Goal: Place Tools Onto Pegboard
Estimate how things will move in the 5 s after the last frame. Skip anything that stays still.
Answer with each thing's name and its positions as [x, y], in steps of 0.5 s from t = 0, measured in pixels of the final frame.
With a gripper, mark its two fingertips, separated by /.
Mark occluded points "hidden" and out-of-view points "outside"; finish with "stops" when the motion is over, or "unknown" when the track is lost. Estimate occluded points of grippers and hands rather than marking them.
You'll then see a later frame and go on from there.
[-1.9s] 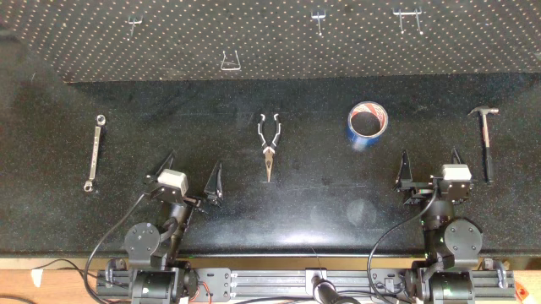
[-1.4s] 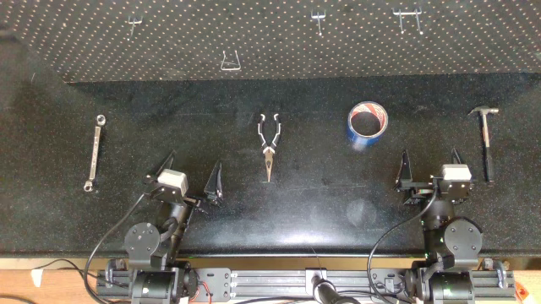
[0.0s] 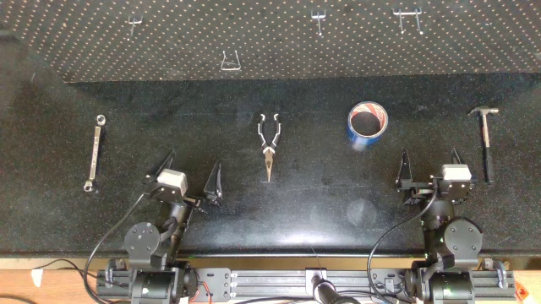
silver ring wrench: [95, 154] [95, 154] [95, 154] [95, 154] [95, 154] [95, 154] [95, 154] [86, 147] [78, 140] [69, 133] [92, 115]
left gripper: [174, 150]/[220, 160] [124, 170]/[167, 171] [74, 189]/[113, 183] [77, 163]/[115, 160] [79, 151]/[118, 150] [82, 150]/[120, 150] [85, 149]/[123, 149] [78, 147]/[107, 148] [72, 145]/[90, 146] [66, 143]/[73, 144] [89, 123]/[96, 124]

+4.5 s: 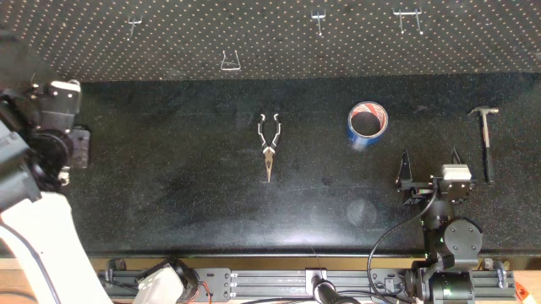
silver ring wrench: [69, 133] [92, 115] [115, 98] [133, 83] [135, 78] [137, 82] [139, 87] [129, 88] [129, 84] [132, 82] [134, 79]
left gripper: [66, 143]/[73, 144] [89, 123]/[96, 124] [112, 104]/[120, 104] [131, 87]/[139, 87] [133, 81]/[141, 81] [134, 86]/[143, 86] [136, 90]/[145, 90] [128, 92]/[136, 91] [128, 89]/[136, 88] [130, 86]/[138, 85] [131, 83]/[140, 82]

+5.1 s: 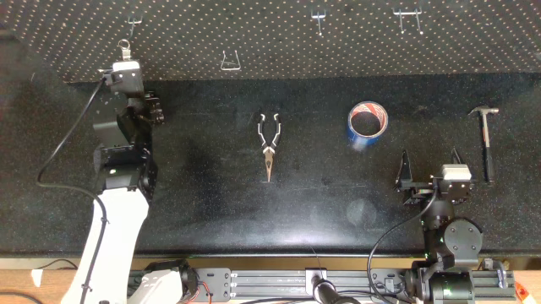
silver ring wrench: [134, 79] [136, 74] [139, 70] [150, 50] stops
left gripper: [132, 83]/[140, 82] [134, 79]/[142, 78] [137, 74]/[145, 73] [119, 71]/[157, 66] [137, 98]/[181, 96] [157, 122]/[204, 124] [184, 133]/[223, 140] [252, 133]/[292, 131] [252, 135]/[289, 133] [255, 134]/[284, 133] [259, 134]/[279, 133]

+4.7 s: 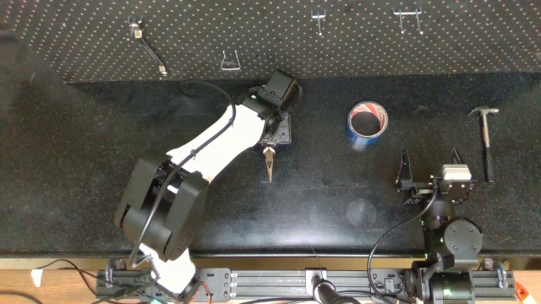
black and white needle-nose pliers: [269, 145] [269, 145] hidden hidden hidden hidden [230, 60] stops
left gripper: [258, 134]/[280, 133] [260, 134]/[278, 133] [234, 114]/[251, 115] [223, 95]/[238, 96] [220, 78]/[236, 76] [218, 60]/[233, 56] [207, 55]/[237, 43] [162, 85]/[202, 70] [129, 140]/[171, 120] [142, 160]/[187, 146] [155, 158]/[200, 151]

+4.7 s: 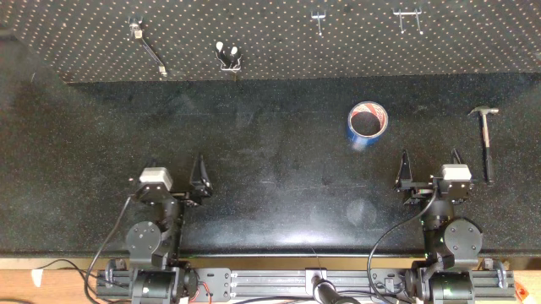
blue tape roll: [366, 123] [366, 123] [366, 123] [366, 123] [366, 123] hidden [324, 33] [317, 31] stops
right gripper: [405, 149]/[454, 148] [405, 144]/[452, 143] [406, 139]/[451, 138] [338, 123]/[371, 124] [339, 119]/[358, 118] [335, 89]/[341, 89] [301, 41]/[308, 40] [297, 52]/[312, 48] [356, 91]/[382, 89] [461, 144]/[498, 147] [464, 144]/[494, 144]

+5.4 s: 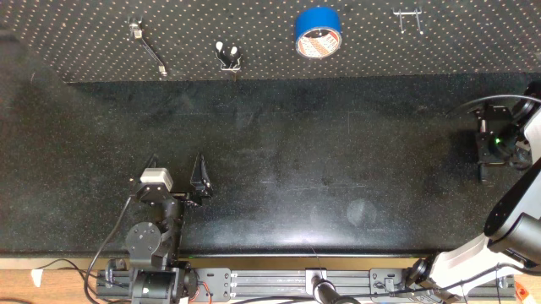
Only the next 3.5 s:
small claw hammer: [484, 142] [455, 104] [426, 66] [408, 41] [406, 37] stops
right gripper: [479, 144]/[488, 144] [451, 112]/[459, 112] [422, 79]/[431, 79] [399, 65]/[419, 63] [390, 98]/[432, 92] [388, 143]/[437, 135] [389, 153]/[436, 145] [389, 153]/[436, 145]

